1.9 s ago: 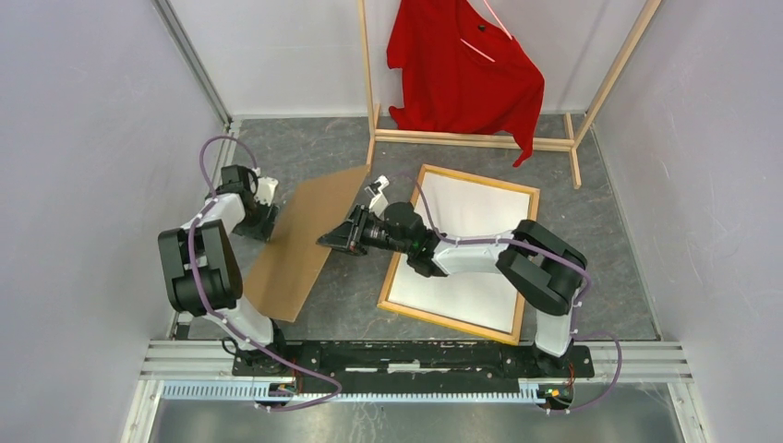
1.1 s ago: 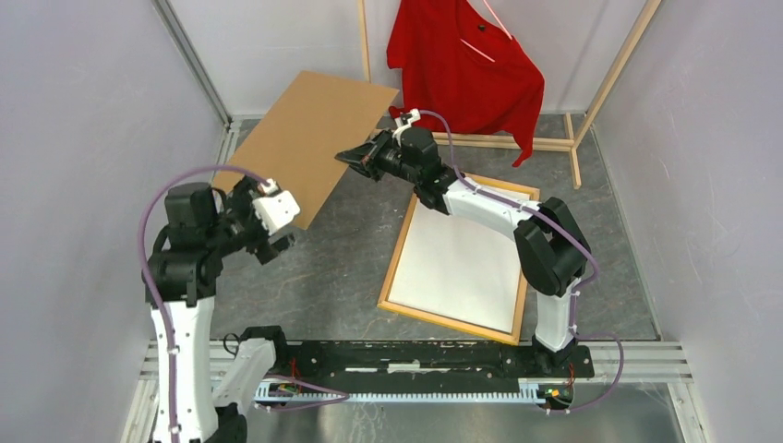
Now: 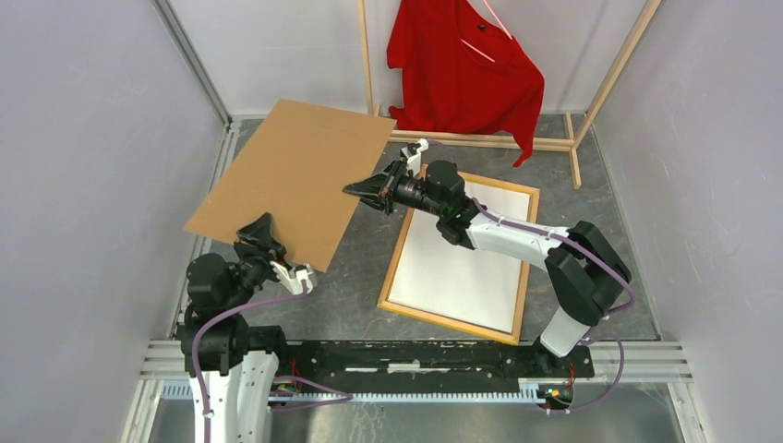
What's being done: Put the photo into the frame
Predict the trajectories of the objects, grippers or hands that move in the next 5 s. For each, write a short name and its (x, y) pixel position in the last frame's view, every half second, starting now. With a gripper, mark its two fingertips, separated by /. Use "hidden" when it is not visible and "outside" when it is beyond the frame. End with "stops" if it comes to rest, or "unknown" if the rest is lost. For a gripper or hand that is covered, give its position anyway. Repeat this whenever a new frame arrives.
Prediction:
brown backing board: (296, 180) (301, 191) (320, 207) (325, 222) (327, 230) (323, 227) (302, 145) (400, 141) (439, 172) (457, 221) (466, 236)
robot's left gripper: (270, 214)/(275, 225) (274, 217)/(274, 217) (283, 222)/(283, 222) (290, 237)/(290, 237) (290, 241)/(290, 241) (279, 202)/(292, 239) (229, 110)/(277, 140) (230, 112)/(279, 143) (276, 157)/(308, 173) (346, 201)/(367, 215) (366, 205)/(383, 218)
robot's right gripper: (344, 190)/(344, 190) (343, 205)/(351, 215) (400, 210)/(415, 170) (384, 244)/(383, 201) (369, 231)/(368, 218) (365, 225)/(365, 225) (358, 165)/(358, 165) (427, 141)/(427, 141) (478, 159)/(478, 159) (499, 228)/(499, 228) (509, 220)/(509, 220)

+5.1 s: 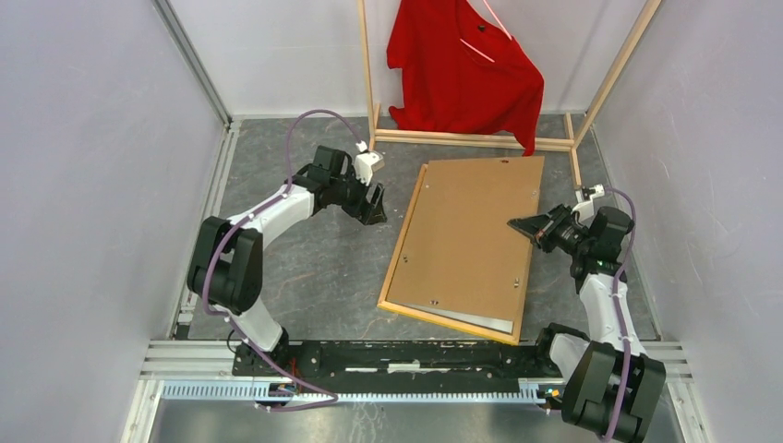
brown backing board: (467, 236) (471, 243) (471, 242) (467, 234) (467, 236) (466, 236) (465, 240) (462, 243) (446, 246) (419, 248) (415, 252)
wooden picture frame: (464, 250) (464, 250) (464, 250) (464, 250) (464, 250) (464, 250) (464, 250) (461, 250) (446, 252) (419, 256) (415, 255)
white photo sheet: (464, 250) (464, 250) (464, 250) (464, 250) (464, 250) (464, 250) (464, 250) (461, 250) (446, 252) (419, 256) (415, 255)
robot's left gripper: (370, 206)/(386, 219) (376, 209)/(392, 223) (374, 210)/(391, 224) (372, 213)/(389, 226) (372, 214)/(388, 227) (372, 214)/(388, 227) (372, 214)/(388, 228) (371, 216)/(388, 230) (370, 219)/(386, 232) (336, 203)/(355, 212) (326, 213)/(349, 224)
robot's right gripper: (510, 222)/(510, 222) (512, 230)/(512, 230) (512, 227)/(512, 227) (510, 221)/(510, 221) (509, 221)/(509, 221) (508, 223)/(508, 223) (506, 230)/(506, 230) (502, 232)/(502, 232) (488, 232)/(488, 232) (457, 235)/(457, 235) (445, 225)/(466, 237)

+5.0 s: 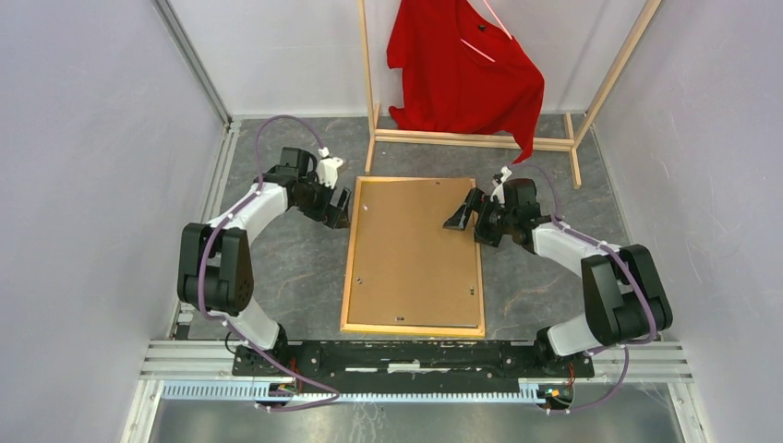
robot's left gripper: (326, 213)/(348, 225) (322, 212)/(346, 224) (324, 216)/(345, 227) (340, 247)/(348, 251) (348, 254)/(351, 255) stops
robot's right gripper: (446, 225)/(467, 236) (456, 217)/(483, 224) (421, 230)/(442, 226) (374, 285)/(388, 274) (361, 286)/(374, 275) (358, 289)/(371, 278) (357, 289)/(369, 280) (354, 289)/(365, 280) stops

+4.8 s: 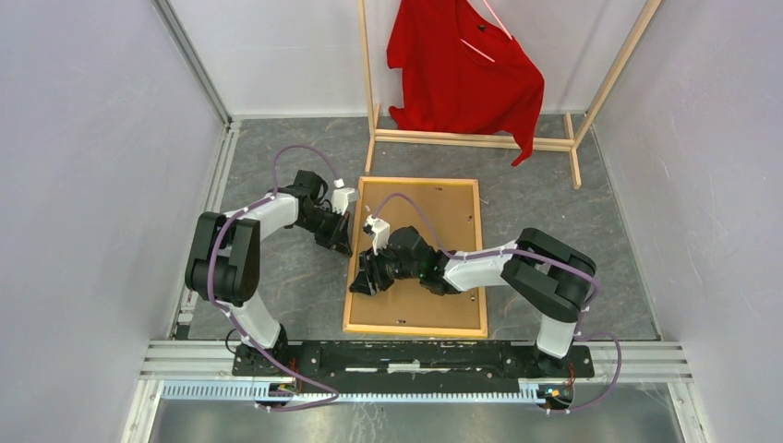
robot's right gripper: (350, 288)/(359, 281) (352, 290)/(361, 282) (350, 289)/(359, 282) (350, 289)/(359, 282) (348, 286)/(357, 280) (348, 285)/(356, 279) (363, 282)/(368, 278) (374, 284)/(382, 274) (365, 285)/(372, 274) (364, 278)/(364, 278) (361, 280)/(361, 280)

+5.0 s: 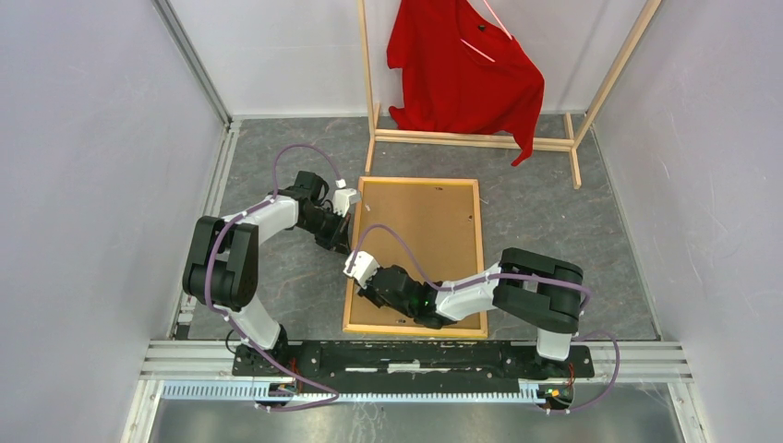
robot's left gripper: (351, 254)/(351, 254) (351, 254)/(351, 254) (351, 254)/(351, 254) (351, 254)/(351, 254) (351, 254)/(351, 254) (351, 254)/(351, 254) (351, 254)/(351, 254) (348, 248)/(348, 248) (353, 221)/(356, 222) stops
robot's right gripper: (361, 280)/(361, 280) (359, 285)/(359, 285) (357, 283)/(357, 283) (356, 281)/(356, 281) (355, 279)/(355, 279) (359, 279)/(359, 279) (364, 284)/(364, 284) (375, 252)/(375, 252) (372, 193)/(373, 193) (369, 201)/(369, 201) (371, 204)/(371, 204)

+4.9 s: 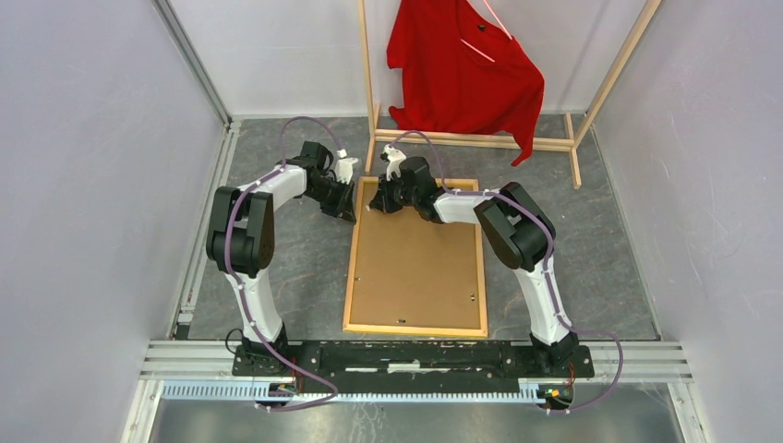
robot's left gripper: (355, 222)/(356, 222) (356, 222)/(356, 222) (356, 222)/(356, 222) (356, 222)/(356, 222) (356, 222)/(356, 222) (356, 222)/(356, 222) (356, 222)/(356, 222) (355, 222)/(355, 222) (349, 226)/(350, 226) (341, 262)/(342, 262) (356, 282)/(357, 285)
robot's right gripper: (371, 204)/(371, 204) (369, 204)/(369, 204) (370, 205)/(370, 205) (372, 207)/(372, 207) (368, 207)/(368, 207) (365, 205)/(365, 205) (365, 205)/(365, 205) (364, 205)/(364, 205) (408, 183)/(431, 178) (464, 215)/(493, 218) (429, 192)/(455, 192)

